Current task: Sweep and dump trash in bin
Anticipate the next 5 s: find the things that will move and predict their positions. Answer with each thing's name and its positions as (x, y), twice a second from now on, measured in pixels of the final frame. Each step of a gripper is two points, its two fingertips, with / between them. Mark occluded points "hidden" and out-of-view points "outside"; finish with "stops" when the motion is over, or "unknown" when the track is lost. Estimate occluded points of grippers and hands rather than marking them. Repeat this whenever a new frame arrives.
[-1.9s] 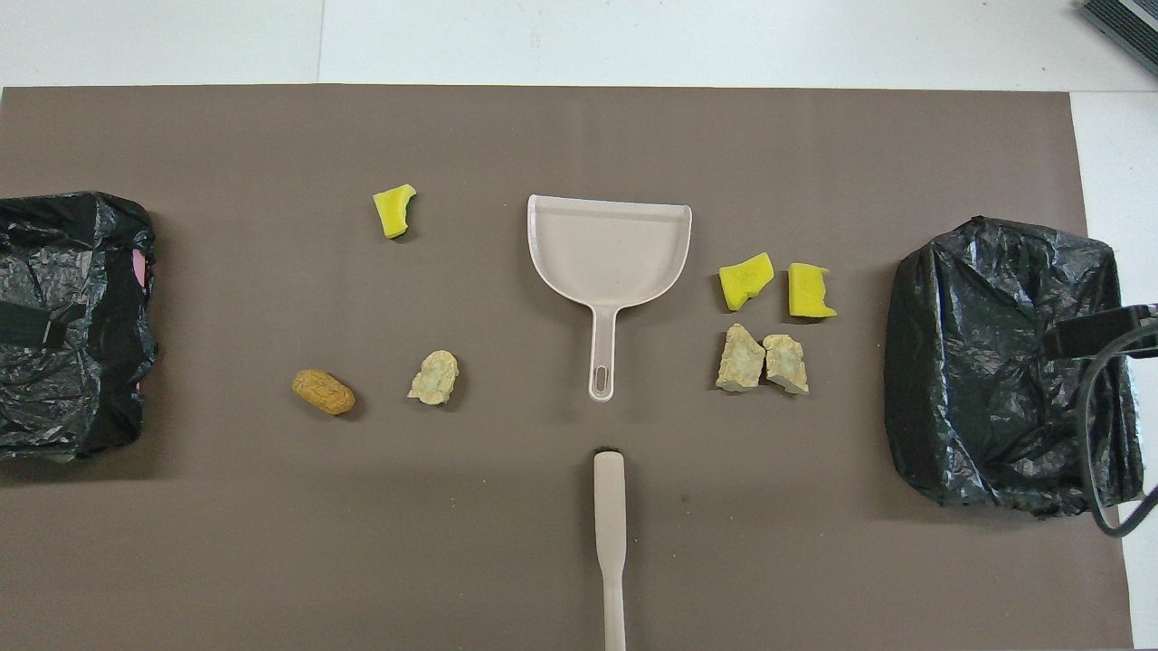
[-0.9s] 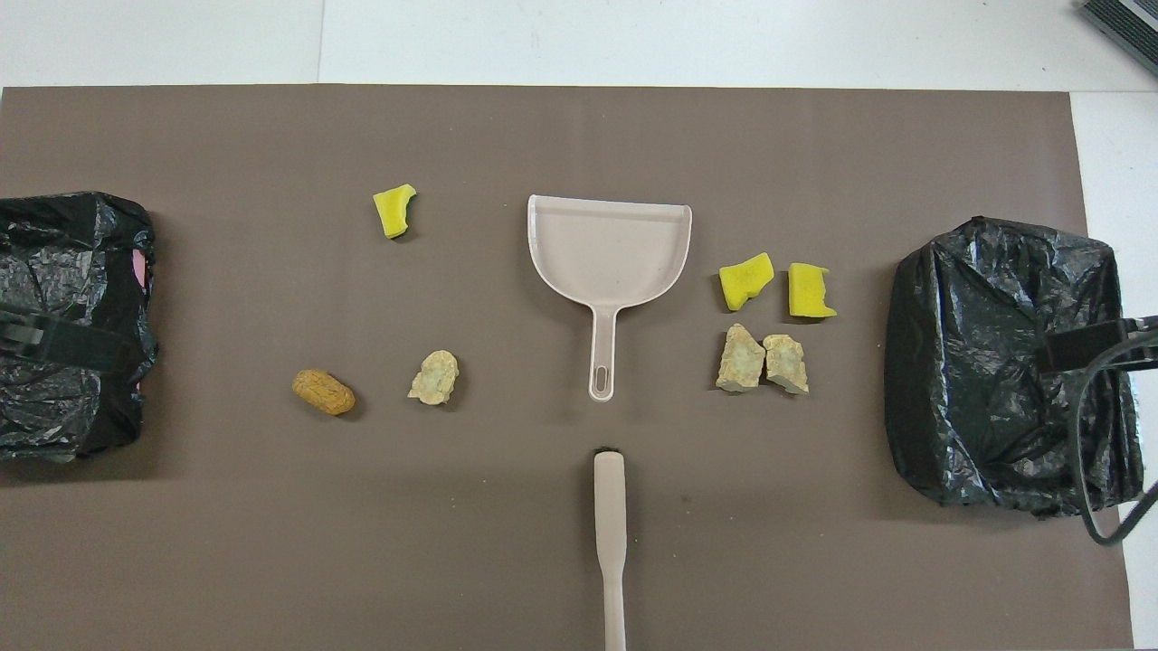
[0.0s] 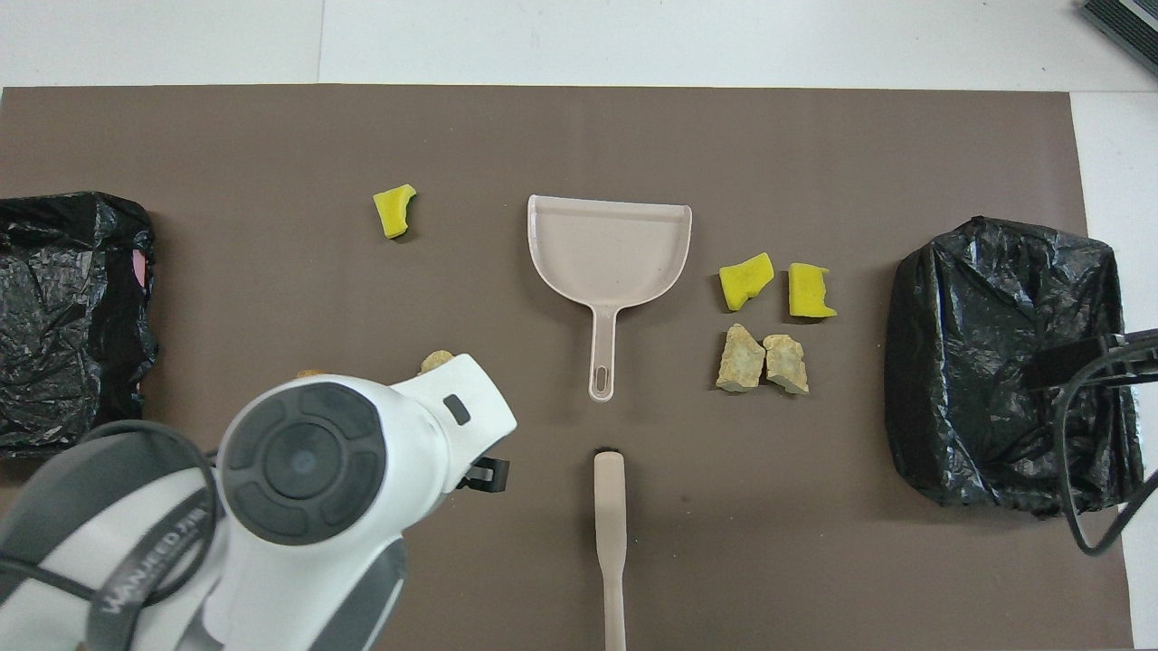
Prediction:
beige hand brush: (612, 553) (612, 553) (612, 553) (612, 553) (610, 553) (593, 539) (504, 478) (370, 409) (289, 309) (278, 207) (291, 152)
robot's left gripper: (477, 466)/(390, 452) (603, 543)/(525, 534) (637, 586)/(564, 582) (642, 611)/(572, 605) (621, 610)/(594, 608) (612, 602)/(593, 600) (528, 522)/(507, 522) (378, 451)/(355, 452) (292, 362)/(270, 361) (252, 260)/(232, 250) (261, 193)/(244, 181)
robot's right gripper: (1135, 368)/(1032, 376) (1132, 369)/(1030, 377) (1129, 372)/(1028, 380) (1128, 373)/(1027, 381) (1124, 353)/(1022, 361) (1028, 299)/(932, 305) (863, 279)/(781, 277) (771, 314)/(696, 308) (683, 352)/(611, 340) (645, 375)/(579, 363) (635, 374)/(580, 363)

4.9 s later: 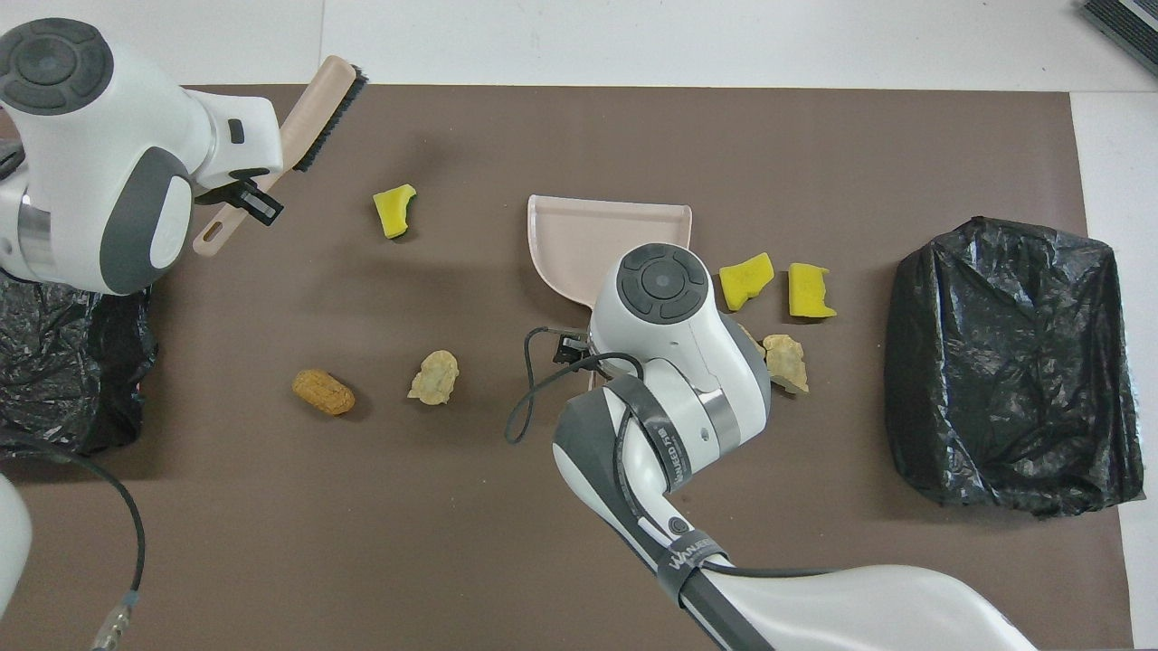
beige dustpan: (608, 264) (617, 264) (593, 261) (582, 265) (599, 304) (612, 358) (603, 395) (578, 415) (561, 419) (552, 423) (552, 423)
beige hand brush: (286, 152) (309, 153) (325, 167) (331, 196) (322, 247) (307, 303) (291, 337) (255, 362) (243, 392) (287, 402) (357, 421)
yellow sponge piece: (393, 210) (393, 210) (393, 210) (390, 226) (377, 274) (364, 326) (362, 347) (362, 347) (362, 347) (366, 347) (408, 361)
brown oval nugget: (324, 391) (324, 391) (324, 391) (324, 391) (324, 391) (324, 391) (324, 391) (324, 391) (324, 391) (345, 398) (396, 422)
robot's left gripper: (260, 202)/(243, 190) (261, 184)/(249, 168) (285, 190)/(277, 173) (293, 200)/(290, 182) (276, 254)/(274, 236) (251, 326)/(245, 308) (252, 376)/(240, 361) (240, 406)/(219, 400) (245, 441)/(223, 440) (290, 443)/(270, 442) (356, 461)/(337, 458)
robot's right gripper: (642, 374)/(578, 362) (615, 370)/(592, 365) (616, 364)/(592, 364) (661, 350)/(641, 363) (727, 353)/(716, 375) (746, 372)/(743, 397) (733, 389)/(732, 414) (702, 398)/(702, 423) (684, 412)/(683, 436) (673, 417)/(672, 441) (673, 417)/(672, 442)

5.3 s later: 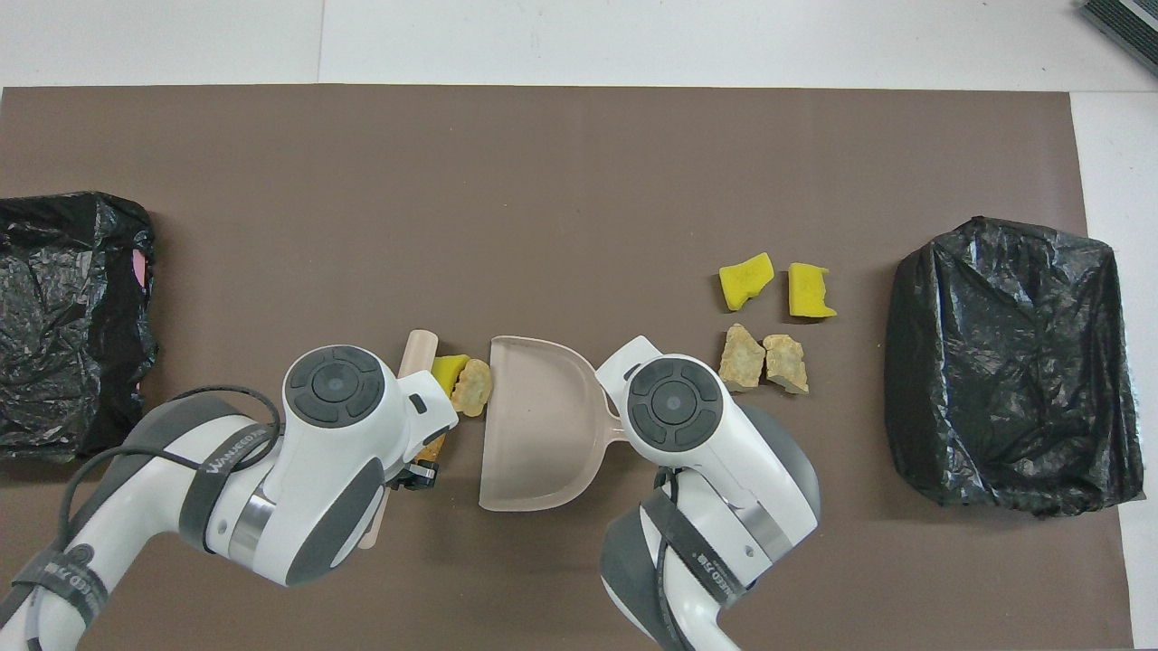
beige dustpan: (552, 423) (552, 423) (552, 423) (552, 423) (552, 423) (556, 418) (582, 385) (633, 329) (777, 298) (948, 290) (1095, 328)
beige hand brush: (398, 434) (454, 461) (465, 466) (492, 464) (485, 442) (429, 483) (419, 531) (470, 544) (516, 566) (551, 591) (560, 593)
yellow sponge piece: (447, 374) (503, 407) (510, 410) (535, 421) (547, 419) (545, 413) (565, 380) (616, 323) (755, 289) (921, 281) (1079, 319)
brown oval nugget: (427, 439) hidden hidden hidden (498, 489) (499, 481) (514, 445) (556, 389) (695, 357) (868, 351) (1027, 391)
pale pastry-like piece: (470, 387) (515, 423) (526, 427) (556, 445) (563, 444) (566, 440) (585, 411) (634, 359) (769, 331) (934, 328) (1095, 364)
robot's left gripper: (398, 478)/(379, 474) (446, 507)/(428, 501) (460, 514)/(441, 509) (504, 509)/(485, 507) (498, 478)/(478, 477) (448, 527)/(426, 532) (449, 571)/(429, 579) (498, 594)/(478, 600) (551, 635)/(531, 639) outside outside
robot's right gripper: (673, 417)/(672, 442) (673, 417)/(672, 442) (673, 417)/(672, 442) (673, 417)/(672, 442) (673, 417)/(672, 442) (677, 415)/(675, 439) (698, 393)/(694, 417) (764, 351)/(758, 376) (916, 314)/(910, 341) (1105, 326)/(1100, 354) outside

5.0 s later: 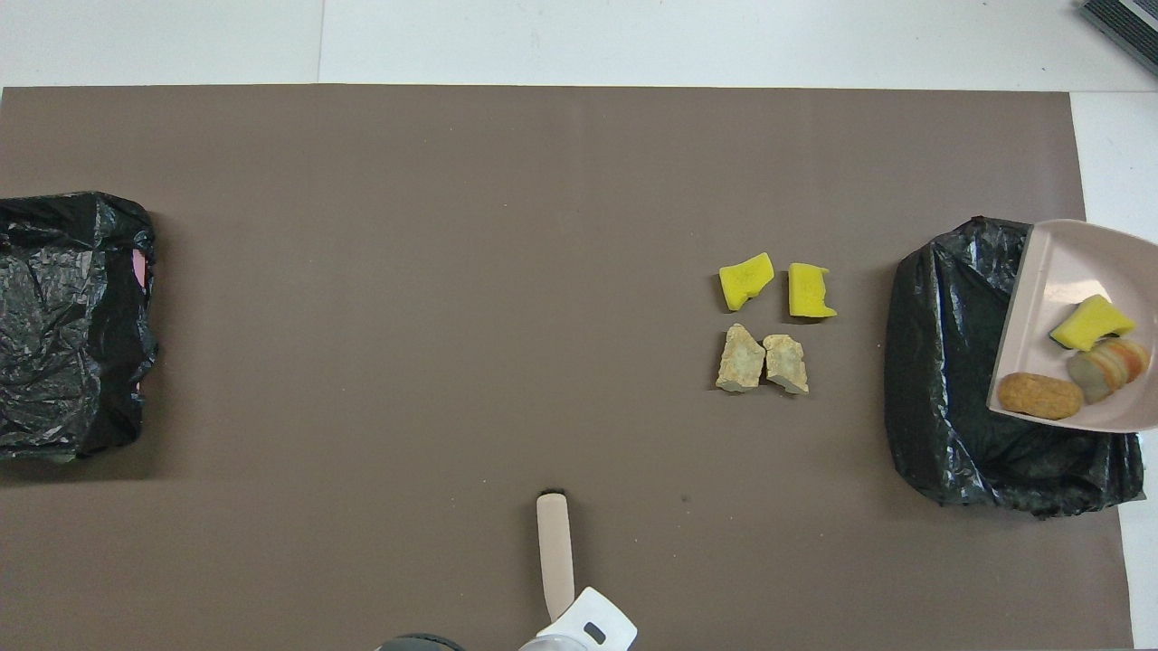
beige dustpan: (1106, 331) (1123, 331) (1125, 324) (1136, 325) (1147, 313) (1107, 276) (1001, 240) (875, 227) (771, 217) (660, 223) (570, 245)
yellow sponge piece: (1091, 322) (1085, 323) (1037, 313) (1039, 315) (1040, 316) (1040, 316) (1040, 316) hidden hidden (1040, 316) (1040, 316)
brown oval nugget: (1039, 394) (1038, 393) (1001, 376) (985, 353) (984, 353) (984, 353) (984, 353) hidden hidden (984, 353) (984, 353)
pale pastry-like piece: (1107, 367) (1100, 365) (1045, 351) (1035, 358) (1035, 358) (1035, 358) (1035, 358) hidden hidden (1035, 358) (1035, 358)
robot's left gripper: outside (588, 640)/(542, 642) (569, 556)/(495, 553) (462, 421)/(377, 417) (251, 331)/(149, 320) (108, 321)/outside (102, 304)/outside (74, 302)/outside (73, 307)/outside (69, 307)/outside (68, 305)/outside
robot's right gripper: outside outside outside outside outside outside (1144, 322)/(1117, 345) (957, 338)/(927, 354) (787, 328)/(758, 338) (640, 341)/(614, 345) (554, 358)/(528, 360)

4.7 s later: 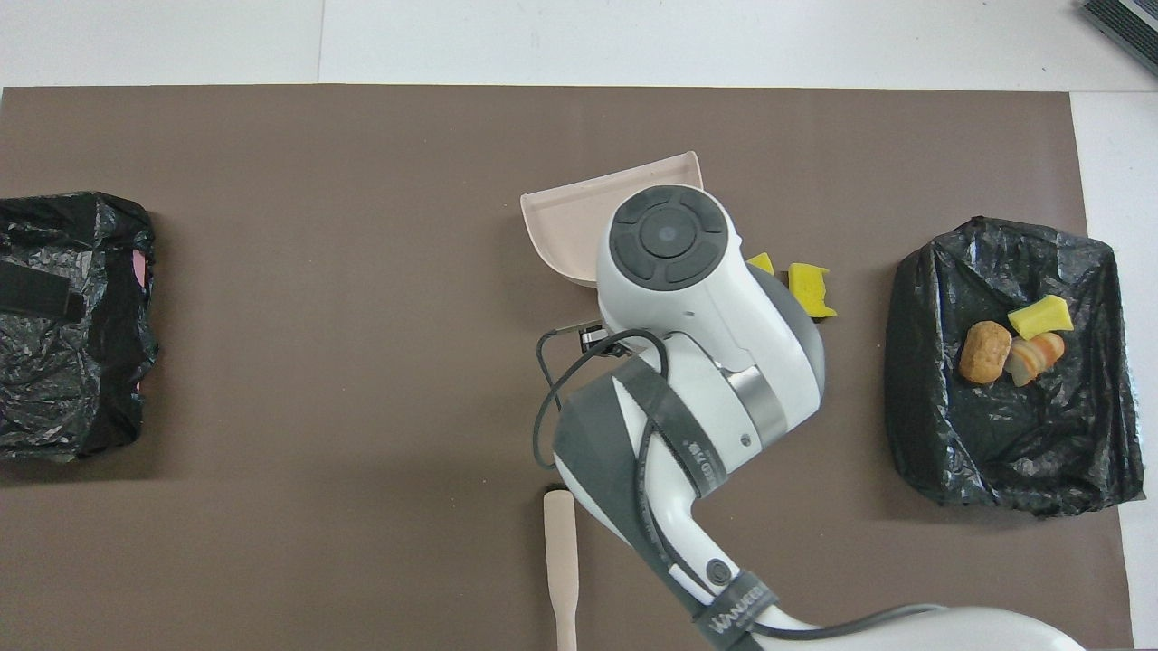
beige dustpan: (619, 228) (543, 255) (537, 265) stops
robot's left gripper: (69, 305)/outside (67, 305)/outside (66, 305)/outside (66, 305)/outside (66, 305)/outside (66, 305)/outside (66, 305)/outside (211, 301)/(100, 290) (414, 322)/(324, 313) (510, 339)/(431, 327) (560, 334)/(491, 324)
robot's right gripper: (601, 346)/(574, 348) (548, 358)/(522, 359) (552, 361)/(528, 362) (554, 359)/(527, 359) (571, 361)/(502, 361) (582, 406)/(506, 408) (600, 521)/(521, 526) (609, 607)/(534, 614) (608, 648)/(537, 649) outside outside

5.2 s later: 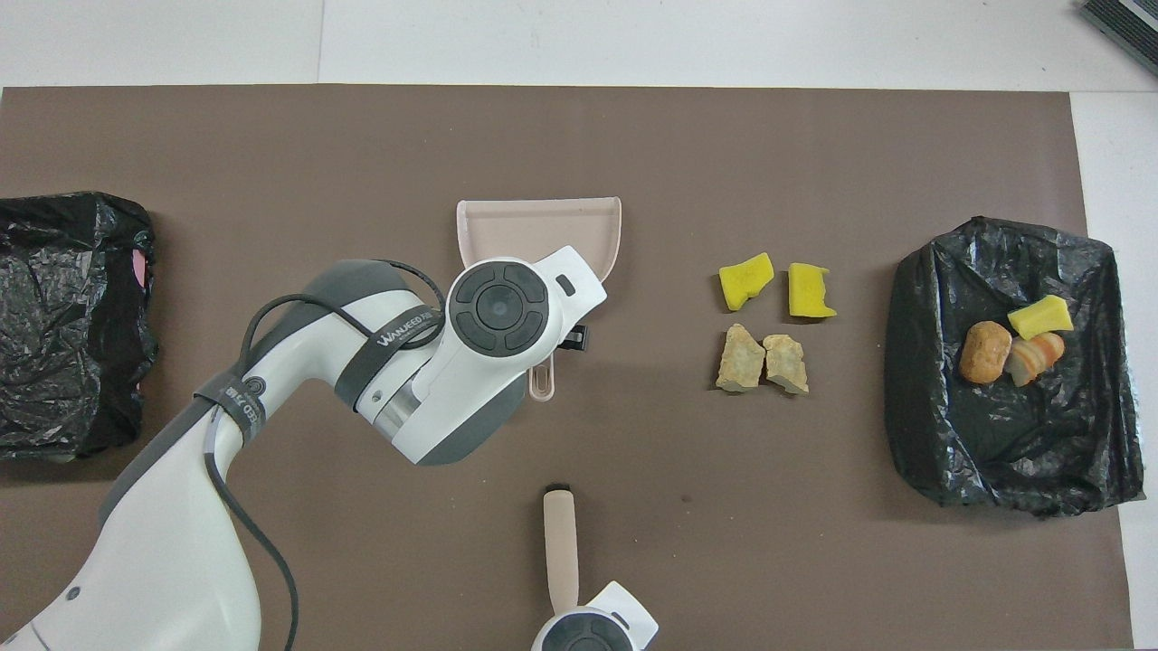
beige dustpan: (539, 266) (539, 266) (539, 266) (539, 266) (542, 252) (529, 266) (539, 330) (541, 336) (557, 367) stops
beige hand brush: (563, 586) (564, 586) (601, 574) (625, 565) (727, 501) (827, 416) (870, 327) (861, 332) (767, 380) (702, 405) (640, 429)
yellow sponge piece: (746, 280) (746, 280) (746, 280) (746, 280) (746, 280) (746, 280) (746, 280) (741, 281) (695, 292) (651, 296) (610, 300)
yellow sponge block: (809, 291) (809, 291) (809, 291) (809, 291) (809, 291) (809, 291) (809, 291) (802, 295) (725, 333) (658, 353) (595, 373)
beige stone-like chunk: (740, 360) (740, 360) (740, 360) (740, 360) (740, 360) (740, 360) (740, 360) (736, 361) (697, 376) hidden hidden
beige stone-like chunk: (785, 363) (785, 363) (785, 363) (785, 363) (785, 363) (785, 363) (785, 363) (781, 365) (735, 385) (670, 407) (610, 427)
robot's left gripper: (564, 332)/(496, 323) (571, 327)/(504, 321) (568, 326)/(514, 320) (548, 316)/(525, 313) (509, 316)/(490, 302) (478, 328)/(466, 307) (471, 362)/(464, 339) (483, 388)/(478, 364) stops
robot's right gripper: outside outside outside (697, 621)/(674, 622) (808, 537)/(786, 539) (903, 425)/(882, 432) (908, 382)/(888, 389) (857, 407)/(839, 412) (781, 445)/(763, 450) (695, 483)/(678, 486) (652, 494)/(635, 494)

